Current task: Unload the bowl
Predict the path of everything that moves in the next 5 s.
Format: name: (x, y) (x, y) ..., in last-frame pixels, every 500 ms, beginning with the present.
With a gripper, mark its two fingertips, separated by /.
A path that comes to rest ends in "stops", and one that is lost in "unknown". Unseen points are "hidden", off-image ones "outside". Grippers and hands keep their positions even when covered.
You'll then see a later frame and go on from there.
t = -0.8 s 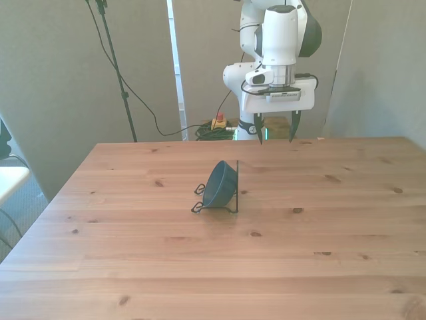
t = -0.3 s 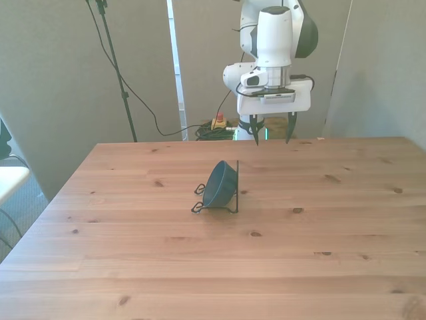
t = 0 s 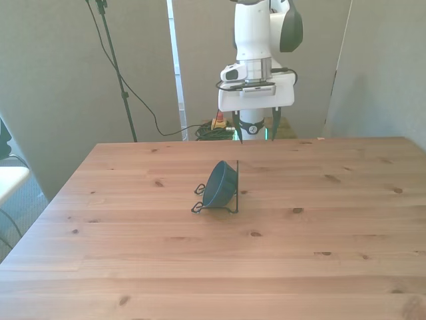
blue bowl: (220, 184) (220, 184) (220, 184) (220, 184) (220, 184) (220, 184) (219, 184) (220, 181) (226, 159) (253, 146) (267, 149)
gripper: (242, 141)/(270, 138) (213, 142)/(242, 139) (211, 161)/(240, 152) (222, 173)/(246, 157) (219, 173)/(241, 156) (226, 174)/(237, 163) (224, 171)/(228, 167) (232, 169)/(232, 169) (235, 148)/(235, 148) (266, 128)/(267, 128) (281, 142)/(281, 142)

